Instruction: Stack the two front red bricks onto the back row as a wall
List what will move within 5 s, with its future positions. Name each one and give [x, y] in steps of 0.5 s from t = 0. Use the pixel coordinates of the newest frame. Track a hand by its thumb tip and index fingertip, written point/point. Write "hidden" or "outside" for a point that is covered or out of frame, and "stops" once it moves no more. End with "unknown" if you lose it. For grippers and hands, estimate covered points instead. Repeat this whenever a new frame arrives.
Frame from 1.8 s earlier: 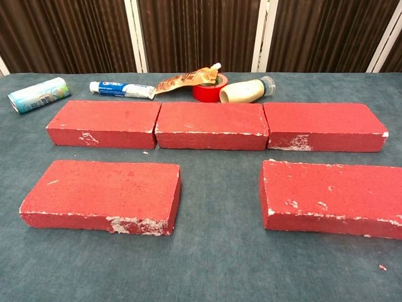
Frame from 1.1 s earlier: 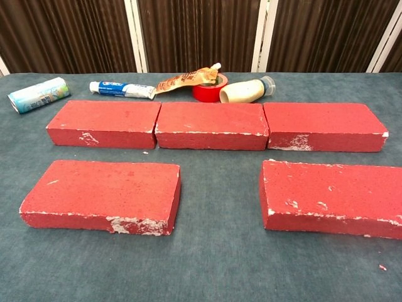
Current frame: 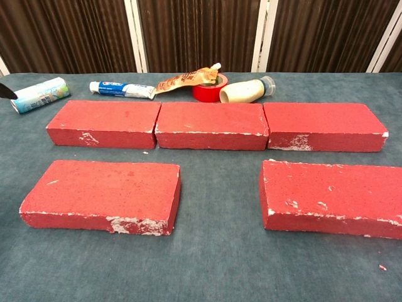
left robot hand: [0, 169]/[17, 98] [0, 187]/[48, 113] [32, 188]/[73, 116] [51, 198]/[86, 126] [73, 215]/[105, 141] [95, 223]/[122, 150] [106, 223]/[131, 152] [111, 223]/[133, 154] [111, 223]/[132, 156] [107, 222]/[128, 158] [103, 218]/[126, 157]

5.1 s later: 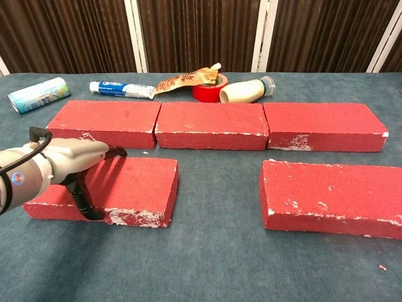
red brick with large white chipped patch: [104, 189] [101, 189] [90, 164] [105, 121] [130, 107] [139, 99] [138, 97] [143, 102] [158, 108] stops
left robot hand: [103, 217]/[126, 157] [100, 216]/[122, 156] [89, 191]/[111, 130] [104, 144]/[127, 88] [131, 125]/[149, 80] [142, 115]/[156, 75] [142, 113]/[154, 75] [146, 118]/[158, 79] [162, 123]/[171, 85] stops

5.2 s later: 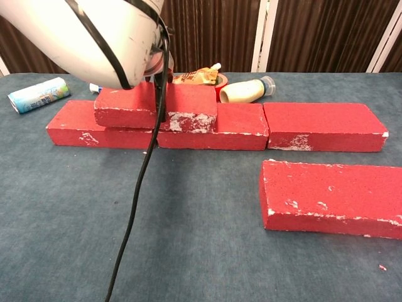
left robot hand: [161, 121]/[170, 84] [162, 121]/[171, 84] [161, 120]/[171, 83] [171, 100]/[183, 58] [121, 69]/[134, 27] [48, 43]/[62, 6] outside outside outside outside outside
right robot hand: outside outside outside outside outside outside outside [392, 215]/[347, 136] [355, 220]/[314, 142] [356, 228]/[315, 153] [356, 231]/[315, 160]

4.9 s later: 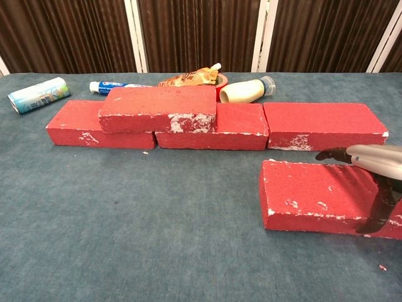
red brick with small white chips: [341, 198] [340, 198] [333, 191] [315, 133] [316, 97] [302, 98] [287, 103] [279, 105] [275, 105] [273, 106] [271, 107]
right robot hand: [357, 231]/[316, 159] [352, 233]/[310, 164] [339, 223]/[305, 153] [322, 159]/[287, 101] [322, 118]/[291, 70] [308, 118]/[279, 73] [294, 121]/[266, 79] [286, 124]/[259, 82] [282, 123]/[255, 82] [280, 125]/[254, 83] [278, 125]/[252, 84]

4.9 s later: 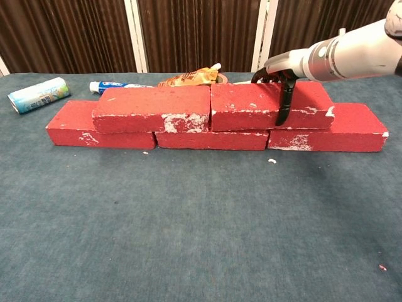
right robot hand: [278, 125]/[252, 84] [277, 126]/[252, 85] [277, 126]/[252, 85] [277, 126]/[253, 85] [277, 126]/[253, 85] [276, 125]/[252, 85] [272, 118]/[249, 77] [287, 103]/[262, 60] [326, 93]/[302, 48] [340, 98]/[316, 53] [336, 105]/[311, 60]

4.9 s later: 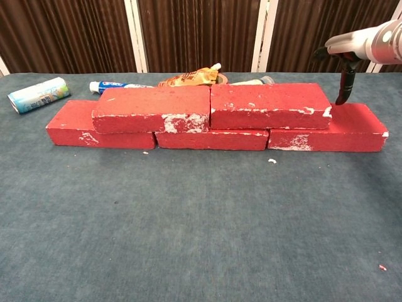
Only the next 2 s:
right robot hand: [337, 104]/[312, 59] [332, 108]/[305, 64] [327, 106]/[303, 59] outside outside

